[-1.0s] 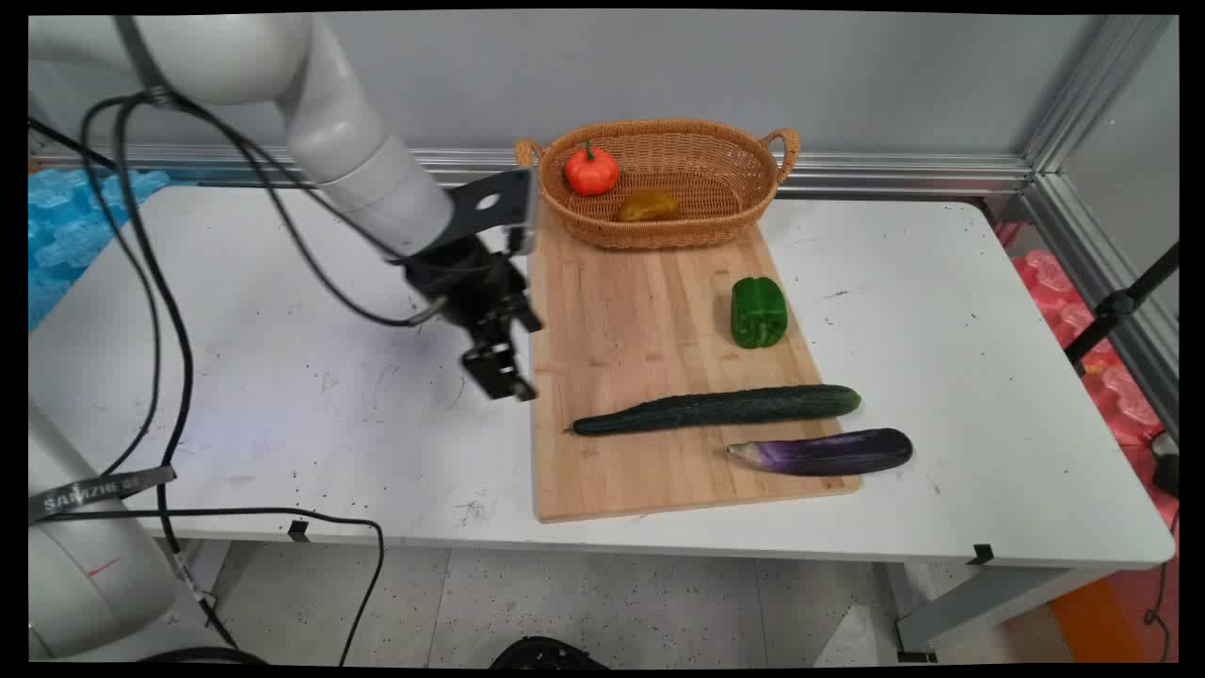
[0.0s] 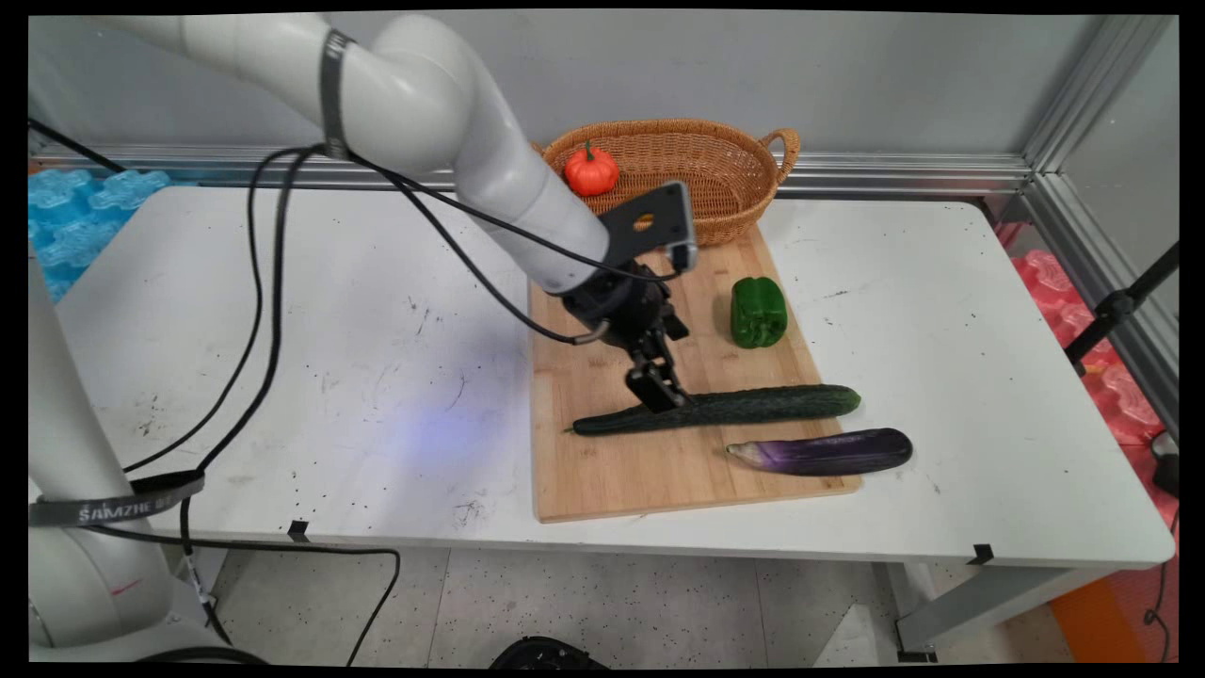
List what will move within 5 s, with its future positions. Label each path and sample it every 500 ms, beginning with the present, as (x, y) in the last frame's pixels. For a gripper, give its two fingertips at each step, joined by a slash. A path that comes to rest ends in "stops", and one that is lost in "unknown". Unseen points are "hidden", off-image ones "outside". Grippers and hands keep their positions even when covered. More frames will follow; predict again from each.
dark green cucumber: (717, 407) (717, 407) (717, 407) (717, 404) (717, 390) (728, 344) (737, 276) (725, 211) (712, 145) (702, 102) (699, 107)
black robot gripper: (676, 403)/(682, 333) (693, 416)/(695, 347) (710, 430)/(708, 360) (717, 428)/(716, 376) (717, 409)/(716, 372) (728, 359)/(725, 330) (737, 290)/(732, 263) (725, 225)/(718, 198) (712, 160)/(704, 134) (702, 117)/(693, 90) (699, 122)/(689, 95)

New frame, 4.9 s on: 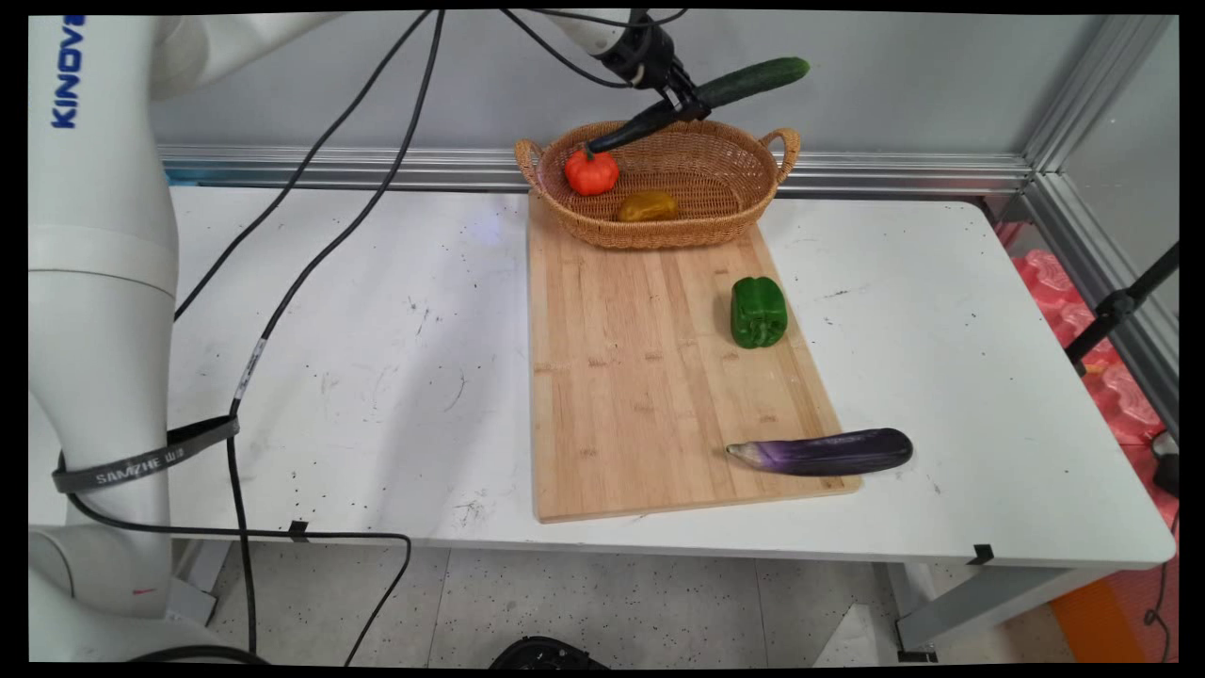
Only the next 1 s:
dark green cucumber: (699, 102) (699, 120) (691, 136)
black robot gripper: (699, 117)/(689, 90) (699, 135)/(689, 109) (691, 149)/(682, 124)

